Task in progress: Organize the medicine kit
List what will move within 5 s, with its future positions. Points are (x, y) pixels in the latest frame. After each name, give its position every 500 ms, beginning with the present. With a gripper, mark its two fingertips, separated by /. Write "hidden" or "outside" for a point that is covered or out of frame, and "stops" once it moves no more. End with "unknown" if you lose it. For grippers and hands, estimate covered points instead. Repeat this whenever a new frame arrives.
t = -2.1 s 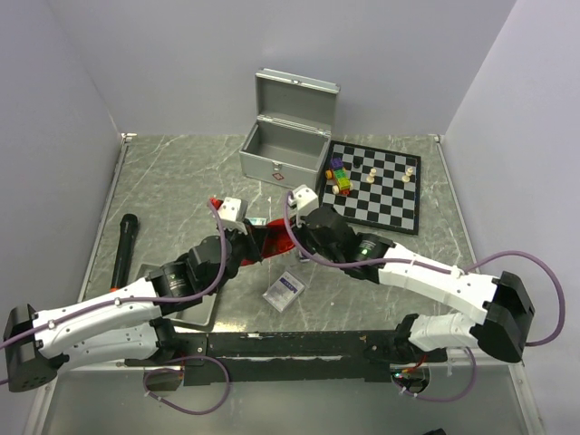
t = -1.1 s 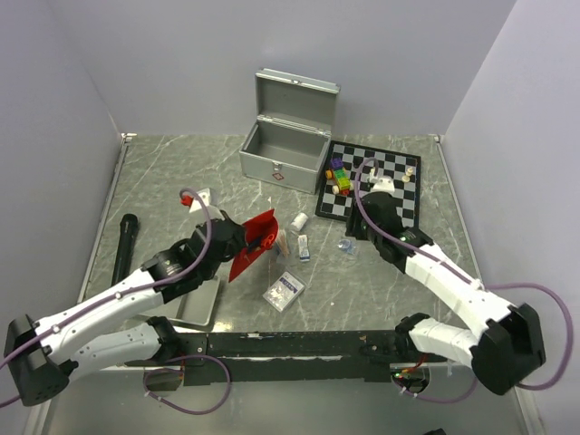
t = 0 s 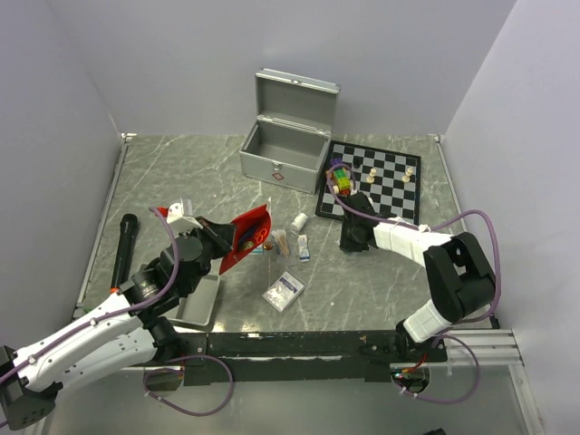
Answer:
red first aid pouch: (246, 237) (246, 237) (261, 241) (267, 243) (269, 242) (266, 242) (230, 239) (222, 240) (224, 242) (229, 241) (234, 242)
tape roll in clear wrapper: hidden (327, 225) (302, 233) (280, 243) (277, 247) (275, 250) hidden hidden hidden hidden hidden
small white and blue bandage pack: (304, 247) (304, 247) (304, 247) hidden hidden hidden (304, 247) (304, 247) (305, 247) (310, 247) (316, 248)
red-handled scissors: (256, 237) (256, 237) (269, 246) hidden hidden hidden (232, 238) (232, 240) (234, 242) (240, 241) (245, 242)
robot's left gripper: (234, 224)/(234, 224) (234, 224)/(234, 224) (255, 231)/(255, 231) (266, 228)/(266, 228) (268, 228)/(268, 228) (262, 225)/(262, 225) (218, 227)/(218, 227) (210, 227)/(210, 227) (212, 229)/(212, 229) (220, 228)/(220, 228) (225, 228)/(225, 228)
robot's right gripper: (345, 249)/(345, 249) (339, 236)/(339, 236) (303, 235)/(303, 235) (286, 248)/(286, 248) (280, 248)/(280, 247) (287, 241)/(297, 227) (308, 233)/(319, 229) (301, 244)/(315, 240) (306, 249)/(315, 246) (316, 249)/(316, 249) (312, 254)/(325, 251)

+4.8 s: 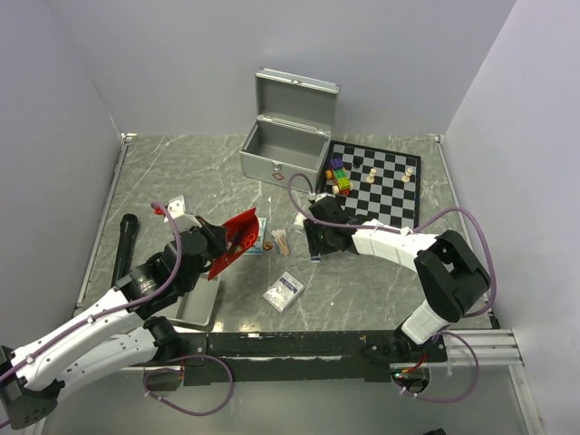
red first aid pouch: (234, 241) (235, 242) (254, 248) (270, 251) (270, 255) (259, 240) (208, 224) (205, 229) (205, 229) (205, 230) (201, 234)
small white and blue bandage pack: (314, 248) (319, 247) (297, 243) (288, 259) (278, 263) (261, 243) (211, 223) (207, 228) (207, 229) (207, 230) (203, 233)
red-handled scissors: (245, 242) (246, 243) (265, 252) hidden hidden (271, 245) (220, 221) (216, 227) (216, 227) (216, 227) (212, 231)
robot's left gripper: (224, 227)/(224, 227) (226, 228)/(226, 228) (251, 232)/(251, 232) (276, 237)/(276, 237) (281, 244)/(281, 244) (248, 219)/(248, 219) (192, 212)/(192, 212) (191, 216)/(191, 216) (191, 217)/(191, 217) (191, 217)/(191, 217) (187, 221)/(187, 221)
robot's right gripper: (311, 251)/(324, 247) (319, 251)/(320, 250) (300, 244)/(300, 244) (294, 261)/(294, 261) (289, 262)/(291, 253) (293, 240)/(307, 220) (285, 234)/(300, 226) (270, 237)/(282, 230) (262, 247)/(271, 242) stops

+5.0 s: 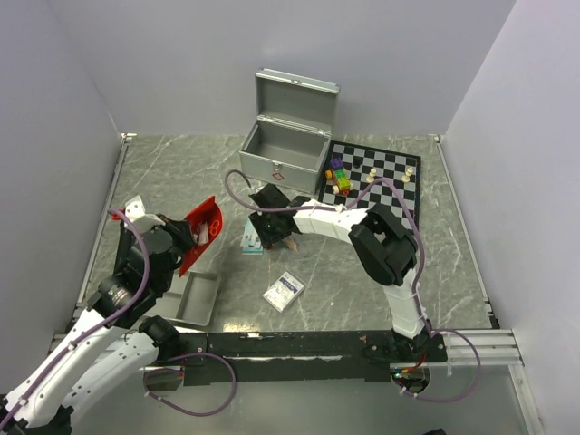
red first aid pouch: (201, 234) (201, 233) (201, 234) (203, 234) (207, 234) (223, 234) (236, 234) (241, 236) (237, 235) (225, 235) (217, 235)
small white and blue bandage pack: (203, 233) (202, 233) (203, 233) (205, 233) (210, 235) (227, 235) (242, 235) (248, 236) (242, 235) (229, 235) (220, 235)
red-handled scissors: (212, 231) (211, 230) (212, 231) (214, 231) (218, 232) (235, 234) hidden hidden (247, 237) (237, 236) (228, 236)
robot's left gripper: (187, 221)/(187, 221) (186, 221)/(186, 221) (187, 221)/(187, 221) (188, 221)/(188, 221) (193, 221)/(193, 221) (212, 219)/(212, 219) (231, 218)/(231, 218) (237, 219)/(237, 219) (231, 218)/(231, 218) (207, 220)/(207, 220) (202, 223)/(202, 223)
robot's right gripper: (263, 245)/(273, 239) (268, 241)/(271, 239) (267, 247)/(276, 241) (270, 246)/(276, 243) (279, 249)/(285, 246) (273, 229)/(279, 225) (260, 233)/(265, 229) (248, 222)/(254, 218) (254, 221)/(272, 211) (296, 223)/(314, 220) (297, 223)/(315, 222)

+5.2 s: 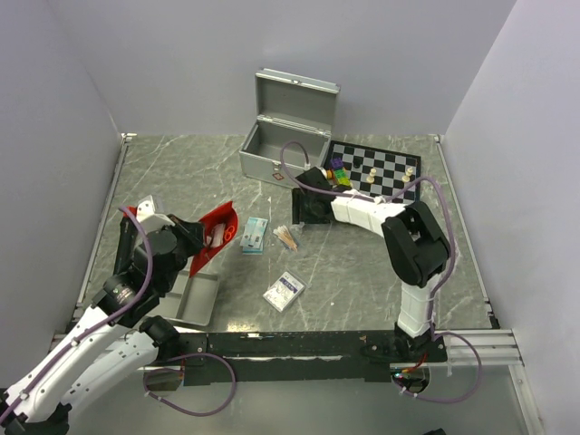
red first aid pouch: (214, 236) (218, 235) (224, 234) (236, 227) (238, 227) (243, 229) (264, 237) (275, 246) (274, 248) (280, 244) (295, 240)
small white and blue bandage pack: (217, 235) (222, 234) (228, 232) (237, 228) (242, 229) (248, 232) (266, 243) (278, 255) (277, 257) (279, 252) (290, 247)
white gauze roll: (300, 220) (294, 215) (283, 211) (252, 218) (250, 221) (254, 225) (272, 235) (284, 247) (282, 250) (284, 246) (295, 239)
red-handled scissors: (226, 236) (230, 235) (234, 235) hidden hidden hidden (276, 246) (286, 261) (282, 264) (278, 263) hidden
robot's left gripper: (202, 223)/(202, 223) (203, 223)/(203, 223) (217, 219)/(217, 219) (228, 212)/(228, 212) (233, 210)/(233, 210) (235, 212)/(235, 212) (260, 219)/(260, 219) (274, 231)/(274, 231) (273, 235)/(273, 235) (273, 235)/(273, 235) (248, 222)/(265, 217)
robot's right gripper: (297, 221)/(315, 221) (298, 222)/(306, 222) (276, 218)/(283, 217) (249, 228)/(254, 227) (238, 227)/(250, 227) (248, 223)/(266, 220) (304, 216)/(326, 202) (302, 247)/(319, 229) (295, 245)/(310, 224) (297, 236)/(297, 236) (316, 232)/(316, 232)

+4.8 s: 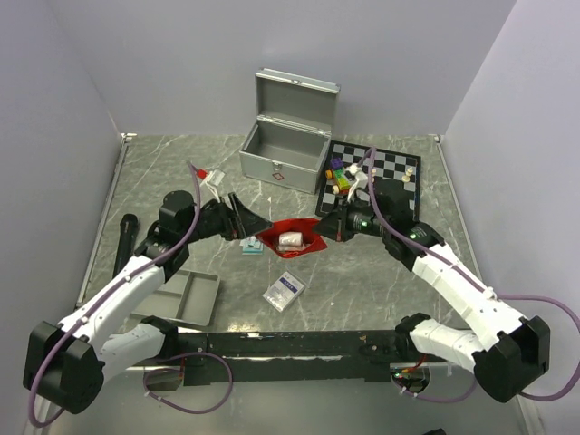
red first aid pouch: (292, 237) (300, 244) (299, 242) (296, 240) (294, 239) (293, 240) (293, 241) (291, 241) (288, 240) (286, 242) (283, 246)
white gauze roll: (291, 239) (303, 239) (303, 235) (299, 233) (296, 233) (295, 235) (295, 236) (293, 235) (289, 233) (285, 233) (282, 236)
robot's left gripper: (259, 224)/(271, 224) (244, 231)/(262, 223) (245, 233)/(263, 223) (256, 217)/(269, 214) (261, 213)/(273, 211) (266, 216)/(273, 215) (269, 216)/(274, 216) (272, 221)/(275, 221) (268, 222)/(268, 222) (258, 229)/(258, 229) (259, 236)/(259, 236)
robot's right gripper: (312, 229)/(312, 229) (323, 246)/(323, 246) (324, 242)/(330, 243) (322, 238)/(322, 238) (320, 238)/(320, 238) (319, 239)/(319, 239) (319, 240)/(319, 240) (319, 240)/(319, 240) (319, 237)/(329, 236) (299, 246)/(300, 246) (289, 244)/(289, 244)

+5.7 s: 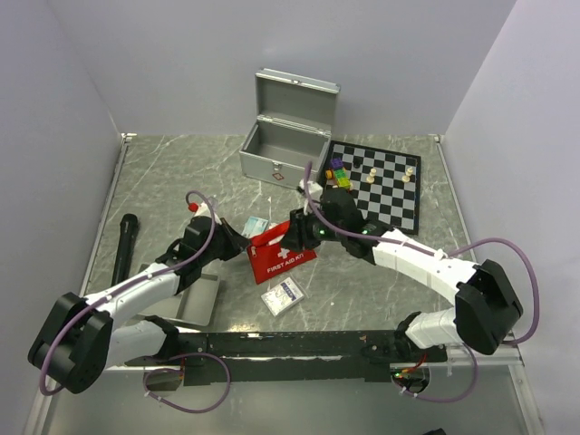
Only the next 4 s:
red first aid pouch: (280, 251) (277, 246) (275, 240) (272, 237) (271, 237) (269, 236) (270, 234) (281, 222) (283, 216)
robot's left gripper: (249, 241)/(249, 241) (253, 232)/(253, 232) (258, 225)/(258, 225) (258, 223)/(258, 223) (257, 223)/(257, 223) (256, 223)/(256, 223) (246, 226)/(246, 226) (261, 217)/(261, 217) (257, 209)/(257, 209)
robot's right gripper: (280, 244)/(288, 239) (260, 254)/(271, 248) (255, 242)/(269, 237) (258, 238)/(262, 236) (261, 236)/(261, 236) (285, 229)/(285, 229) (305, 225)/(320, 223) (303, 229)/(324, 215) (303, 233)/(321, 214)

